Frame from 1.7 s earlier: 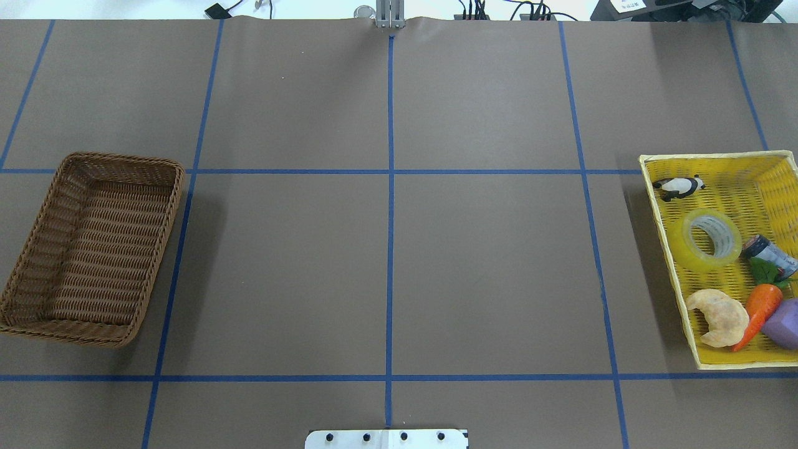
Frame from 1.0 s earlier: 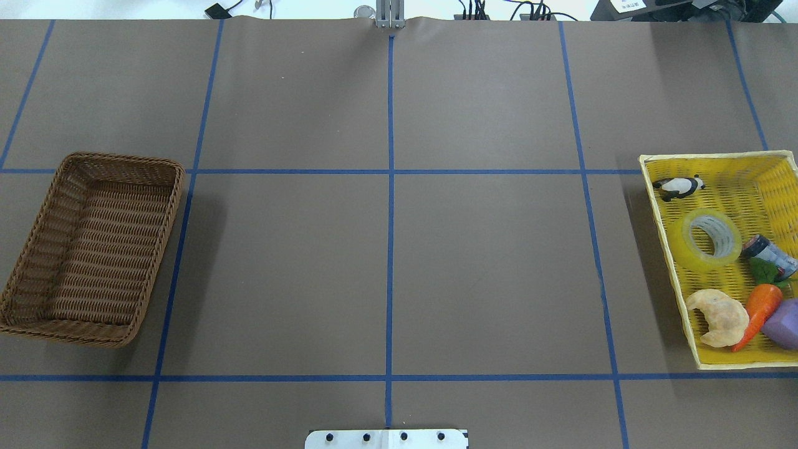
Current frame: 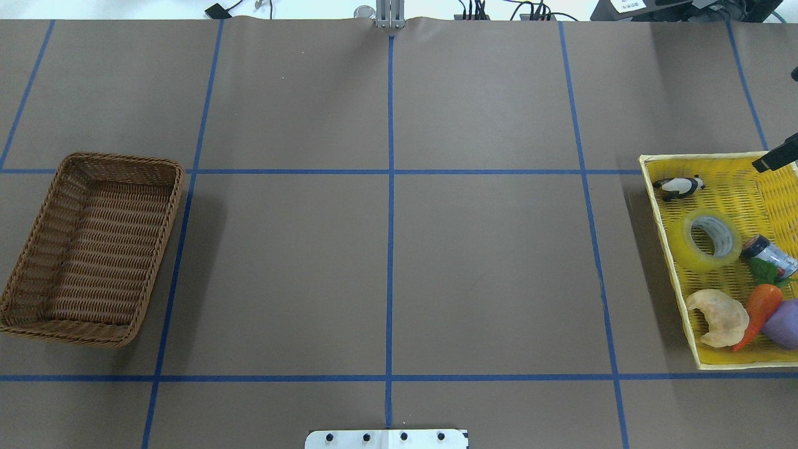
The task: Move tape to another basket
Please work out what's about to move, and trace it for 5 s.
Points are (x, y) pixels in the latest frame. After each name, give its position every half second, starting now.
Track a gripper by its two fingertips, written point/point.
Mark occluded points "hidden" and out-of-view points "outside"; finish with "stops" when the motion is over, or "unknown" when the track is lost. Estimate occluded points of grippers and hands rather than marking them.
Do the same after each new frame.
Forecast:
yellow tape roll: (706, 241) (706, 241) (706, 241) (706, 241) (704, 239) (701, 227) (708, 177) (662, 117) (540, 94) (417, 91) (352, 89)
robot's right gripper: (758, 168)/(795, 145) (734, 199)/(763, 173) (722, 220)/(748, 196) (713, 235)/(735, 212) (710, 231)/(718, 222) (710, 217)/(715, 211) (727, 169)/(733, 162) (678, 106)/(685, 101) (554, 89)/(563, 86) (434, 92)/(445, 90) (348, 87)/(360, 86)

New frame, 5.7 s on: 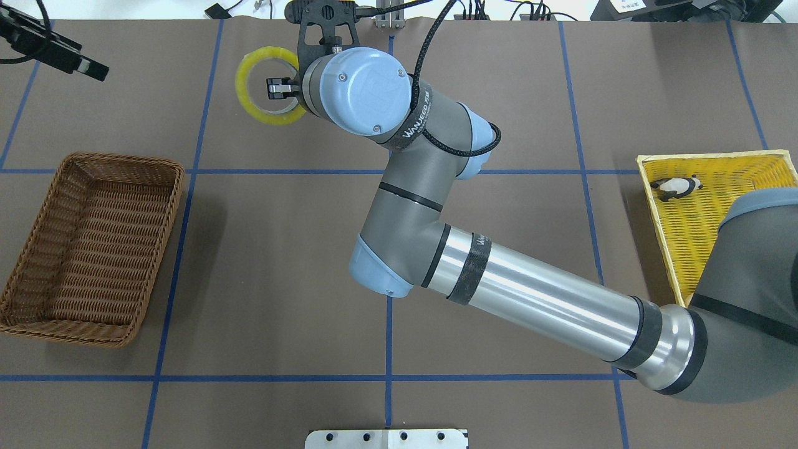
yellow tape roll: (273, 86) (268, 90) (262, 91) (250, 97) (242, 103) (234, 109) (234, 114) (232, 116) (218, 118) (185, 125) (131, 153)
robot's left gripper: (79, 52)/(104, 74) (150, 52)/(179, 67) (177, 62)/(205, 72) (193, 71)/(218, 82) (195, 72)/(220, 83) (204, 80)/(227, 92) (218, 89)/(233, 97) (215, 91)/(230, 98) (204, 98)/(219, 98) (162, 110)/(176, 100) (111, 143)/(122, 132)
robot's right gripper: (298, 86)/(310, 86) (293, 90)/(305, 90) (287, 89)/(300, 89) (275, 97)/(288, 96) (264, 103)/(277, 102) (258, 103)/(273, 102) (255, 110)/(296, 108) (296, 150)/(347, 144) (395, 99)/(445, 98) (537, 65)/(587, 55) (683, 73)/(731, 58)

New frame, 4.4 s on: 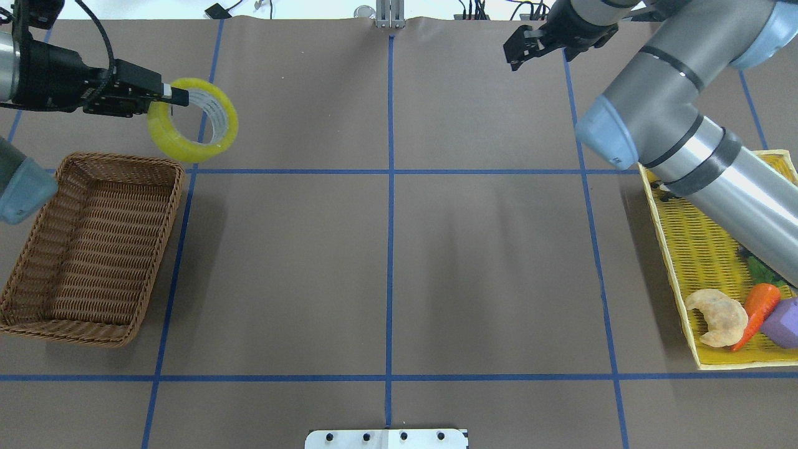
yellow tape roll: (193, 121) (139, 149) (100, 181) (86, 195) (87, 181) (96, 200) (96, 205) (103, 202) (129, 210) (137, 213) (137, 213)
robot's left gripper: (172, 108)/(186, 99) (117, 137)/(128, 126) (82, 171)/(92, 161) (69, 187)/(77, 179) (69, 172)/(77, 164) (73, 183)/(83, 174) (71, 188)/(83, 177) (78, 182)/(91, 171) (95, 183)/(108, 173) (84, 166)/(97, 160) (6, 102)/(33, 108)
robot's right gripper: (515, 68)/(565, 59) (667, 69)/(715, 54) (786, 106)/outside outside outside stops

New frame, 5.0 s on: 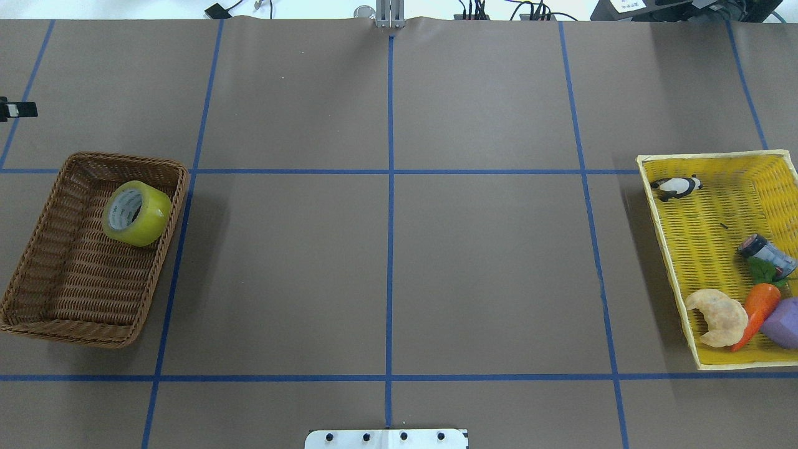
robot's left gripper: (6, 102)/(33, 108) outside outside outside outside outside outside stops

